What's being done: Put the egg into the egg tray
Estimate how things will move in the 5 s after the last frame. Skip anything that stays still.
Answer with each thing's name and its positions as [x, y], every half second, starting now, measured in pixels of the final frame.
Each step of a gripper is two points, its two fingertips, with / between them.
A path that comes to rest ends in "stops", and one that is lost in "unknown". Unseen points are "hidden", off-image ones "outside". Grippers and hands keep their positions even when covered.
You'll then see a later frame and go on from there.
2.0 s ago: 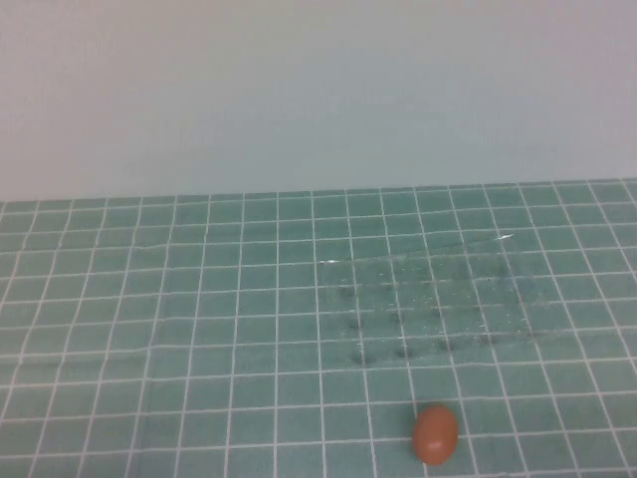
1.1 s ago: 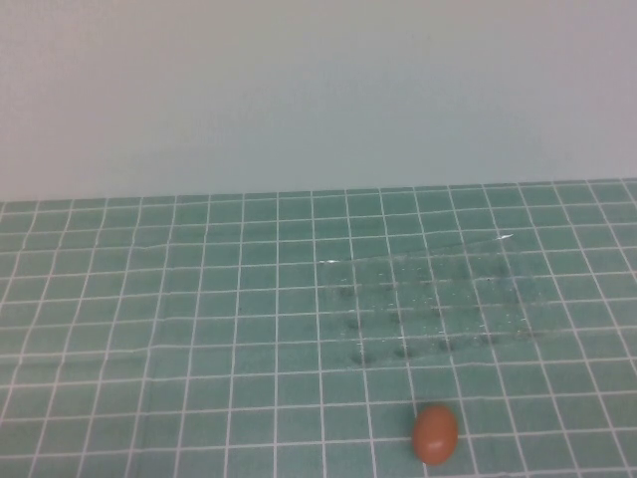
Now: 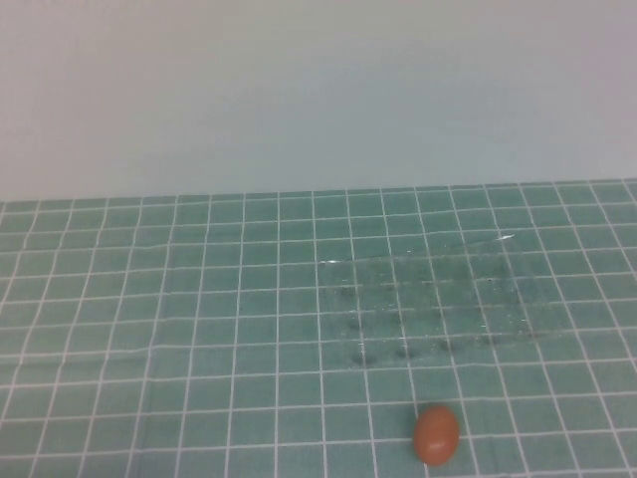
brown egg: [436, 434] [436, 434] [436, 434] [436, 434] [436, 434] [438, 435] [443, 431] [450, 415] [424, 294] [400, 253] [393, 278]
robot's right gripper: outside [559, 286]/[559, 286] [546, 364]/[546, 364] [441, 389]/[493, 394] [424, 422]/[476, 422] [416, 405]/[467, 407] [416, 433]/[466, 434] [422, 419]/[456, 409] [394, 271]/[425, 254] [373, 256]/[403, 237] [373, 270]/[401, 241]

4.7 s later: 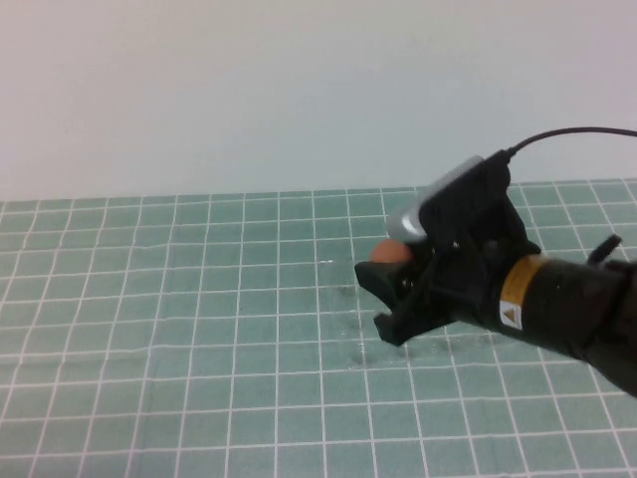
brown egg: [392, 261] [394, 290] [386, 312] [364, 316] [364, 328] [368, 327] [372, 327] [373, 329] [371, 334] [369, 339] [367, 342]
clear plastic egg tray: [438, 299] [438, 299] [438, 299] [438, 299] [440, 299] [444, 300] stops
robot's right gripper: [367, 273]/[396, 251] [380, 254]/[410, 231] [362, 320]/[388, 303] [339, 316]/[363, 296] [342, 336]/[366, 317] [347, 342]/[370, 323] [351, 337]/[375, 319] [350, 332]/[378, 312] [349, 332]/[379, 312] [366, 271]/[367, 270] [410, 160]/[410, 160]

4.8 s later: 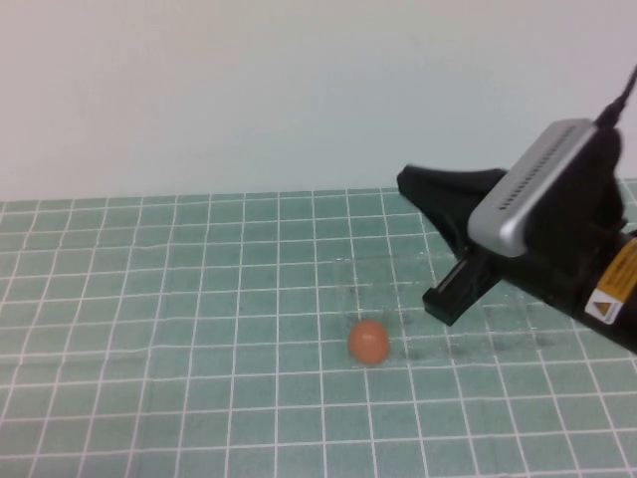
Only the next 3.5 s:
robot's right gripper: [406, 181]/[407, 180] [418, 157]/[418, 156] [533, 197]/[533, 197] outside outside outside stops

